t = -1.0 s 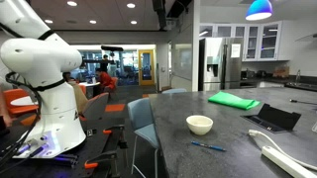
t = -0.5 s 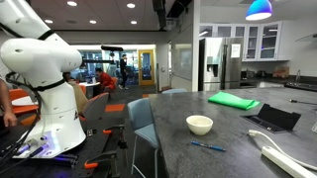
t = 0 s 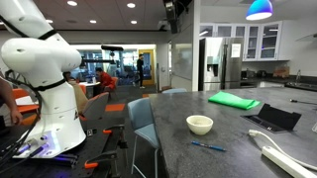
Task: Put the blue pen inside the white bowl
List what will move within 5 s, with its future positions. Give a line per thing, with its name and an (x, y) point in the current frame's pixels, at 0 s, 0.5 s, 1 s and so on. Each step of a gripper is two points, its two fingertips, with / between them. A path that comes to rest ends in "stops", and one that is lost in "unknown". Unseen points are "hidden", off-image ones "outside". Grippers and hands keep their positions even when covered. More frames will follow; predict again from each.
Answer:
blue pen: (209, 146) (209, 146) (209, 146) (209, 146) (209, 146) (209, 146) (209, 146) (209, 146) (209, 147) (211, 143) (211, 134)
gripper: (173, 22)/(175, 33) (207, 63)/(210, 64) (217, 100)/(219, 94) (210, 123)/(211, 115) (211, 134)/(210, 124) (215, 144)/(213, 134) (220, 148)/(219, 137) (218, 151)/(217, 144) (217, 152)/(217, 146) (218, 150)/(218, 148) (224, 128)/(224, 126)

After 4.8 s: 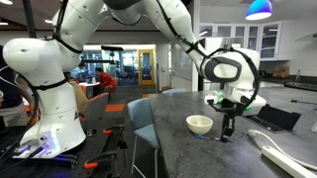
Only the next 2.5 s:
blue pen: (214, 139) (208, 128) (202, 117) (197, 114) (193, 118) (192, 121)
gripper: (224, 142)/(223, 141) (220, 110)/(220, 109) (210, 112)/(210, 111) (202, 115)/(201, 114) (199, 120)/(198, 119) (206, 119)/(202, 114)

